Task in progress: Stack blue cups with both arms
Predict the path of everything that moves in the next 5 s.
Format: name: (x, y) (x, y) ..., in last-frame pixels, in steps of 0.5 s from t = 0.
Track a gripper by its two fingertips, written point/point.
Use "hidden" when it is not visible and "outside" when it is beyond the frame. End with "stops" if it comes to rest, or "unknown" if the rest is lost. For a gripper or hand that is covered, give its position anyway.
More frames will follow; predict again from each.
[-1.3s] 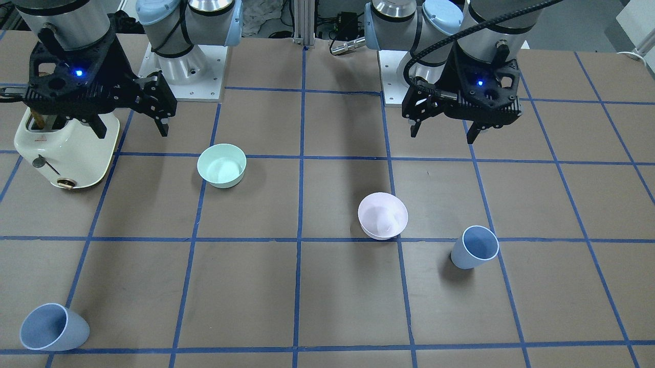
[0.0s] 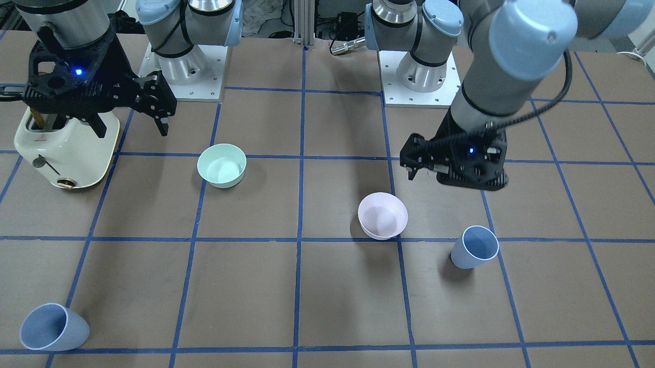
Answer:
blue cup: (475, 247) (475, 247) (475, 247) (466, 247) (406, 248) (352, 225) (300, 192) (299, 190) stops
robot's left gripper: (460, 181)/(413, 175) (477, 243)/(434, 242) (479, 240)/(446, 241) (463, 243)/(461, 243) (410, 245)/(408, 245) (311, 216)/(308, 216) (285, 189)/(283, 189) (289, 184)/(281, 185) (305, 160)/(265, 160) (386, 143)/(339, 140) (438, 143)/(389, 139)
robot's right gripper: (164, 132)/(107, 133) (164, 132)/(107, 133) (164, 132)/(108, 134) (165, 132)/(109, 134) (163, 135)/(106, 136) (90, 170)/(35, 166) (29, 260)/outside (29, 301)/outside (42, 317)/outside (46, 323)/(2, 326) (45, 324)/(19, 325)

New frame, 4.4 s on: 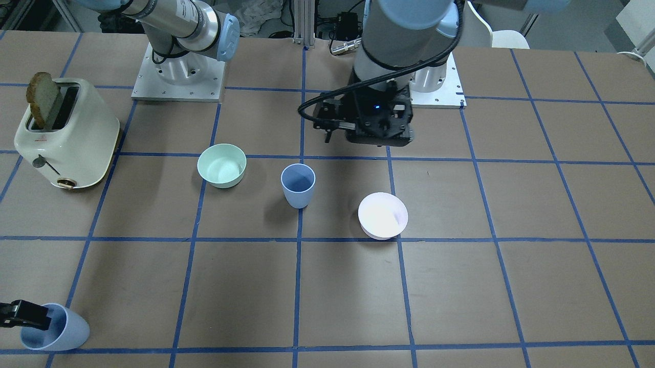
blue cup: (54, 327) (54, 324) (53, 321) (125, 274) (226, 210) (286, 173) (292, 173) stops
robot's left gripper: (372, 144)/(325, 141) (434, 142)/(386, 138) (452, 151)/(402, 149) stops
robot's right gripper: (45, 323)/outside (47, 324)/(16, 325) (31, 324)/(29, 324) (88, 284)/(86, 284) (213, 199)/(211, 199) (278, 159)/(276, 159) (283, 159)/(281, 159) (286, 168)/(275, 168) (278, 177)/(243, 177) (192, 178)/(135, 179) (141, 169)/(80, 168)

